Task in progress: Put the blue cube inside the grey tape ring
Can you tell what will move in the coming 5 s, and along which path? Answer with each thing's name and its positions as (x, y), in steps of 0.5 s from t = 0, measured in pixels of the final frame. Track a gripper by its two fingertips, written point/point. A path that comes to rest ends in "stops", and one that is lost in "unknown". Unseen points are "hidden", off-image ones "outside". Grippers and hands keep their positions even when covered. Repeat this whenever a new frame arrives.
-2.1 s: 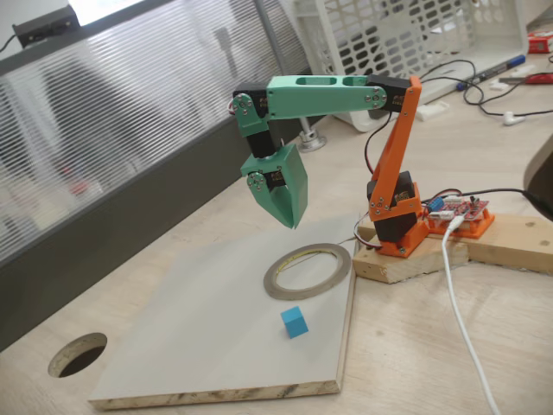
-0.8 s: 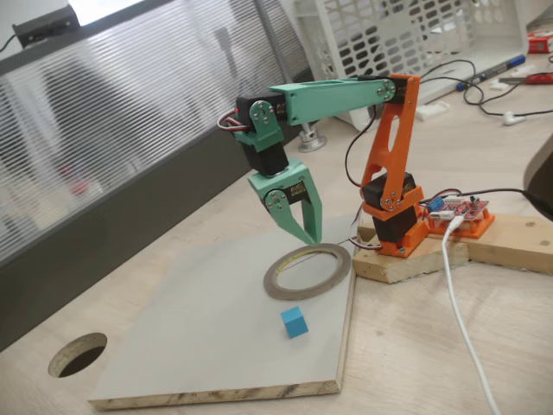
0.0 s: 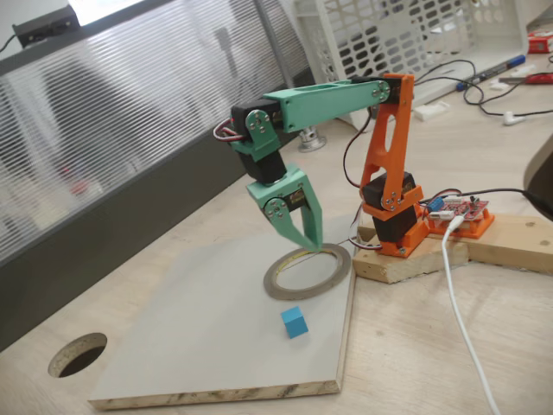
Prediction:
gripper: (327, 263)/(326, 262) (319, 286)/(318, 285) (317, 288)/(315, 286) (324, 259)/(290, 224) (328, 255)/(289, 220) (331, 256)/(291, 220) (333, 263)/(292, 224) (333, 297)/(290, 251) (331, 312)/(288, 261) (330, 328)/(299, 289) (326, 337)/(314, 321)

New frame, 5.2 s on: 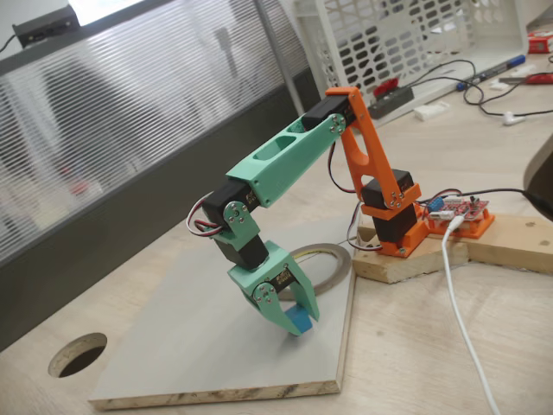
blue cube: (298, 320) (283, 297) (264, 271) (253, 248) (257, 222) (279, 243) (301, 264) (301, 264) (301, 264) (296, 264) (296, 264)
gripper: (325, 336)/(318, 327) (303, 327)/(297, 318) (281, 298)/(277, 292) (246, 262)/(250, 256) (258, 237)/(265, 230) (302, 262)/(309, 255) (302, 281)/(308, 273) (303, 281)/(308, 273) (302, 280)/(307, 273) (303, 278)/(321, 250) (303, 263)/(324, 230)

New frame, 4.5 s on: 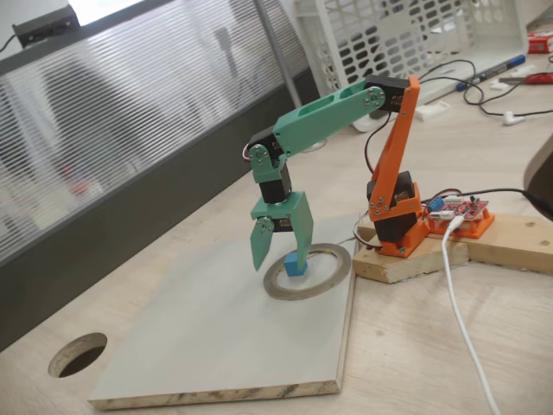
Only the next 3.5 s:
gripper: (303, 278)/(321, 250) (303, 263)/(324, 230) (295, 224)/(317, 190) (298, 229)/(304, 220) (295, 221)/(296, 219) (293, 213)/(294, 211) stops

